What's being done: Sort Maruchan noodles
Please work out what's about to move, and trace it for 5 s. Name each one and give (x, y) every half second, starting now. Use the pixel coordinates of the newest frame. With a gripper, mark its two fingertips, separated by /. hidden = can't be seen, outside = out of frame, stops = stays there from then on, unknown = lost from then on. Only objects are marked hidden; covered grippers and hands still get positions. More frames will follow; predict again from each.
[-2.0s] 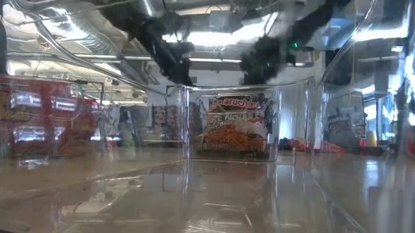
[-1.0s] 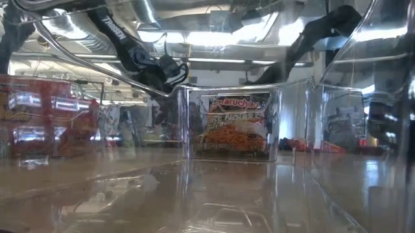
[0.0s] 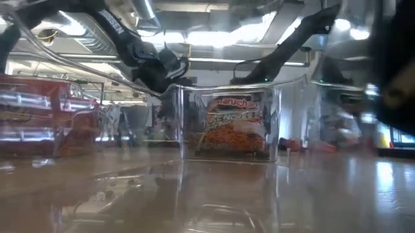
clear plastic bin with handle: (209, 122) (185, 122) stops
black Maruchan Fire Noodle packet: hidden (211, 115) (217, 73) (224, 98) (225, 102) (225, 102) (225, 102) (225, 101) (226, 96) (229, 65) (232, 83)
robot's left gripper: (191, 122)/(195, 118) (189, 90)/(192, 87) (187, 58)/(189, 53) (189, 37)/(191, 28) (197, 48)/(203, 37) (222, 76)/(228, 64) (225, 101)/(230, 90) (229, 98)/(230, 93) (230, 90)/(230, 89) (229, 53)/(228, 52) (231, 78)/(230, 77)
robot's right gripper: (222, 136)/(222, 136) (220, 107)/(220, 107) (224, 60)/(224, 60) (230, 22)/(230, 22) (256, 36)/(256, 36) (283, 76)/(283, 76) (291, 105)/(291, 105) (286, 102)/(286, 102) stops

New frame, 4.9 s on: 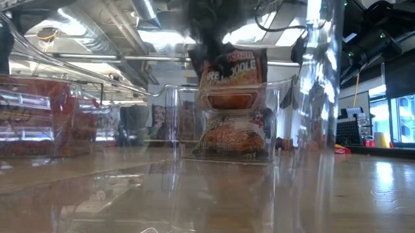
clear plastic bin with handle: (230, 125) (230, 125) (230, 125) (230, 125) (229, 125) (227, 125) (227, 126) (227, 127) (226, 127) (225, 128) (221, 129)
black Maruchan Fire Noodle packet: (232, 79) (233, 102) (228, 126) (228, 126) (227, 126) (225, 126) (227, 127) (227, 127) (226, 128) (226, 129) (222, 129)
robot's left gripper: (230, 75)/(229, 74) (231, 95)/(229, 94) (235, 95)/(229, 92) (193, 77)/(188, 74) (173, 108)/(171, 107) (181, 124)/(180, 123) (193, 128)/(194, 129) (189, 125)/(193, 125) (186, 122)/(190, 122) (185, 133)/(188, 132) (183, 135)/(188, 136)
robot's right gripper: (286, 102)/(286, 102) (286, 102)/(286, 102) (287, 99)/(287, 102) (287, 101)/(287, 109) (287, 113)/(286, 117) (275, 123)/(275, 123) (268, 128)/(268, 128) (261, 131)/(261, 131) (253, 132)/(253, 132) (256, 130)/(256, 130) (248, 134)/(248, 134)

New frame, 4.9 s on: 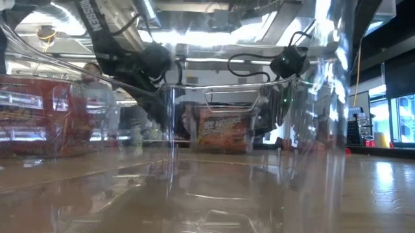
clear plastic bin with handle: (190, 122) (190, 122) (190, 122) (205, 119) (221, 117) (264, 109) stops
robot's left gripper: (186, 136)/(190, 137) (176, 128)/(181, 129) (164, 106)/(164, 102) (126, 100)/(118, 90) (125, 97)/(113, 83) (152, 111)/(145, 98) (171, 121)/(172, 116) (175, 68)/(176, 60) (175, 68)/(181, 65) (128, 82)/(143, 81) (93, 112)/(108, 117)
robot's right gripper: (251, 134)/(251, 134) (256, 123)/(256, 123) (273, 90)/(273, 90) (337, 79)/(337, 79) (335, 85)/(335, 85) (278, 118)/(278, 118) (282, 133)/(282, 133) (302, 115)/(302, 115) (308, 118)/(308, 118) (292, 139)/(292, 139) (285, 140)/(285, 140)

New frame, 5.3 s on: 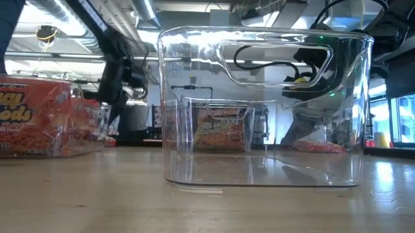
red Maruchan beef ramen packet: (97, 141) (108, 140) (120, 139) (122, 139) (124, 139) (125, 139) (125, 137) (151, 106) (184, 68) (216, 47) (238, 94)
robot's left gripper: (89, 124)/(103, 130) (102, 138)/(114, 142) (129, 127)/(136, 127) (115, 124)/(127, 124) (109, 138)/(122, 135) (118, 146)/(128, 140) (125, 139)/(127, 137) (139, 108)/(139, 108) (166, 56)/(166, 56) (212, 23)/(212, 23) (234, 81)/(234, 81)
robot's right gripper: (284, 141)/(284, 141) (283, 140)/(283, 140) (283, 140)/(283, 140) (283, 141)/(283, 141) (282, 149)/(283, 149) (279, 147)/(279, 147) (279, 147)/(279, 147) (279, 147)/(279, 147) (295, 143)/(295, 143) (317, 108)/(317, 108) (322, 113)/(322, 113)

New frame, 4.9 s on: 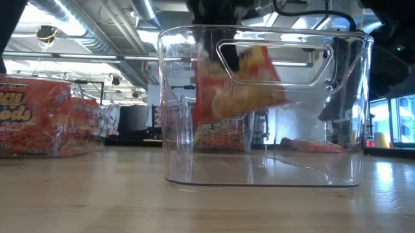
red Maruchan beef ramen packet: (239, 87) (233, 121) (232, 128) stops
robot's left gripper: (236, 67)/(236, 67) (233, 108)/(234, 108) (235, 90)/(238, 89) (257, 25)/(262, 19) outside outside outside outside outside outside outside
robot's right gripper: (321, 113)/(321, 113) (321, 113)/(321, 113) (321, 112)/(321, 112) outside outside outside outside outside outside outside outside

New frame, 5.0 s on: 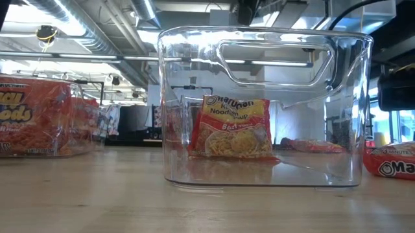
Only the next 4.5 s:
clear plastic bin with handle: (263, 109) (263, 109) (263, 109) (263, 109) (263, 109) (263, 109) (263, 109) (225, 110) (186, 112) (163, 113)
red Maruchan beef ramen packet: (232, 128) (232, 128) (232, 128) (232, 128) (232, 128) (232, 128) (232, 128) (223, 130) (215, 133) (209, 134)
red Maruchan ramen packet: (399, 161) (402, 164) (395, 157) (388, 155) (383, 158) (377, 160) stops
robot's left gripper: outside outside outside outside outside outside outside outside (361, 107)/(382, 107) outside
robot's right gripper: outside outside outside outside (414, 47)/(414, 47) (411, 126)/(390, 133) (380, 142)/(366, 158) (390, 136)/(375, 160) (387, 137)/(373, 160) (396, 135)/(380, 161)

